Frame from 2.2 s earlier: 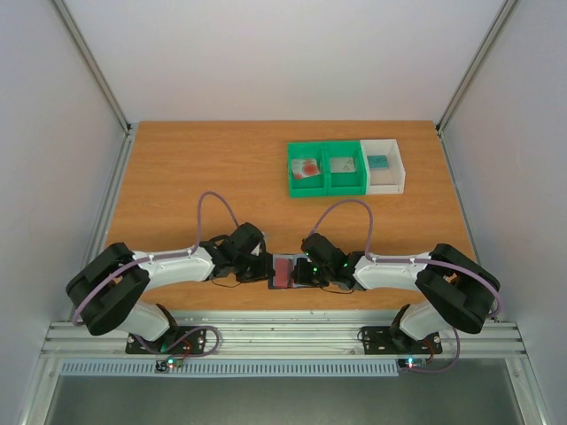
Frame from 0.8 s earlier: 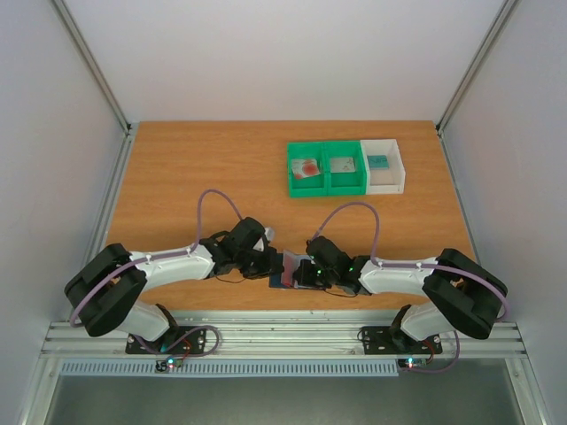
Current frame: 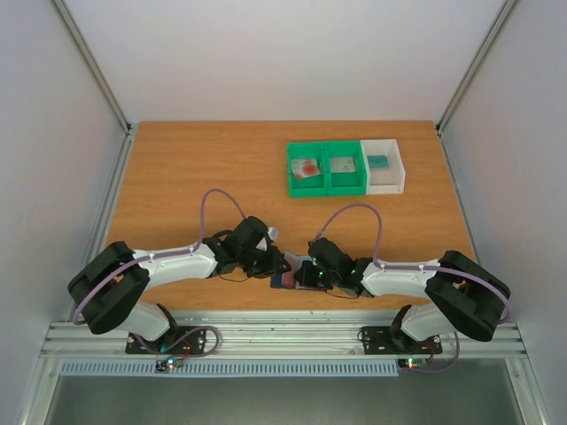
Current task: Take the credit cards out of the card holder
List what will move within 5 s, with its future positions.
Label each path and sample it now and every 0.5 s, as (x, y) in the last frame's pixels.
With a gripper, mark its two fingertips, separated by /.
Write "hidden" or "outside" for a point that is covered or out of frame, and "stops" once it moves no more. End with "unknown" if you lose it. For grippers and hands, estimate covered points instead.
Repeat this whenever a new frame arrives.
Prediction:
red and white credit card: (290, 270) (286, 273) (286, 273) (286, 273) (286, 273) (287, 272) (289, 271) (292, 269) (297, 268) (301, 269) (302, 271)
robot's left gripper: (286, 271)/(291, 269) (286, 269)/(292, 268) (276, 271)/(281, 270) (277, 279)/(282, 278) (278, 283)/(280, 282) (280, 282)/(280, 281) (281, 280)/(281, 280) (288, 276)/(288, 276) (299, 276)/(299, 276) (297, 276)/(301, 276) (288, 273)/(295, 272)
robot's right gripper: (294, 274)/(295, 274) (295, 274)/(296, 274) (295, 275)/(296, 274) (295, 275)/(296, 274) (295, 275)/(296, 274) (295, 274)/(296, 274) (295, 274)/(296, 274) (295, 274)/(296, 273) (298, 271)/(300, 271) (306, 268)/(309, 267) (310, 265)/(314, 264)

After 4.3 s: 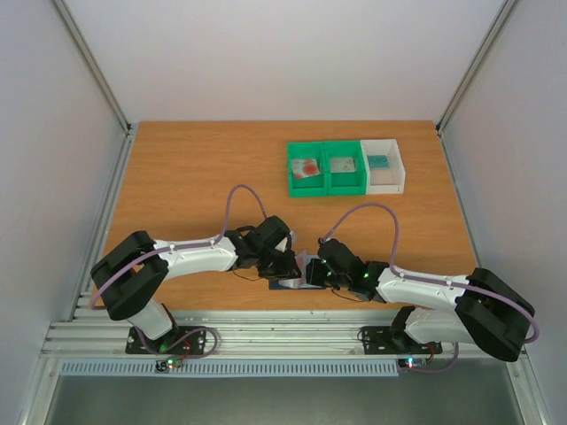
red and white credit card: (301, 268) (302, 270) (303, 273) (301, 273) (302, 272) (293, 271) (288, 273) (289, 279) (288, 288) (292, 282) (299, 258)
robot's left gripper: (297, 276)/(301, 276) (292, 275)/(300, 274) (287, 271)/(294, 270) (295, 271)/(299, 270) (299, 269)/(299, 269) (288, 266)/(288, 266) (284, 266)/(284, 266) (285, 275)/(285, 275) (286, 280)/(286, 280) (287, 281)/(287, 281) (276, 264)/(288, 278)
robot's right gripper: (302, 269)/(303, 269) (311, 266)/(316, 265) (309, 270)/(312, 269) (310, 273)/(312, 272) (309, 273)/(311, 272) (308, 272)/(310, 272) (304, 260)/(307, 257) (306, 272)/(311, 261) (303, 282)/(308, 269) (305, 279)/(305, 279) (307, 272)/(307, 272)

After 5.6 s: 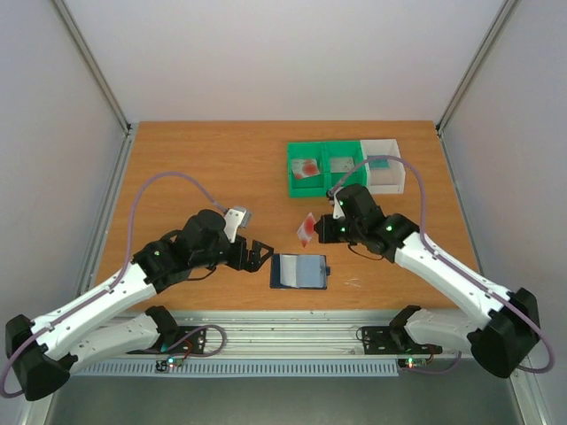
red and white credit card: (307, 229) (305, 208) (303, 187) (302, 170) hidden (303, 171) stops
robot's left gripper: (247, 240)/(274, 252) (244, 243)/(273, 254) (246, 247)/(273, 258) (242, 246)/(270, 257) (240, 246)/(268, 257) (239, 247)/(267, 258) (237, 247)/(266, 257) (231, 245)/(262, 253) (214, 226)/(248, 232) (210, 223)/(243, 226) (211, 226)/(242, 230)
robot's right gripper: (314, 225)/(314, 225) (316, 190)/(316, 190) (312, 159)/(312, 159) (307, 160)/(307, 160) (305, 164)/(305, 164) (305, 164)/(308, 164) (307, 160)/(316, 159) (305, 162)/(325, 160) (314, 179)/(343, 172) (327, 220)/(353, 208) (338, 241)/(364, 226)

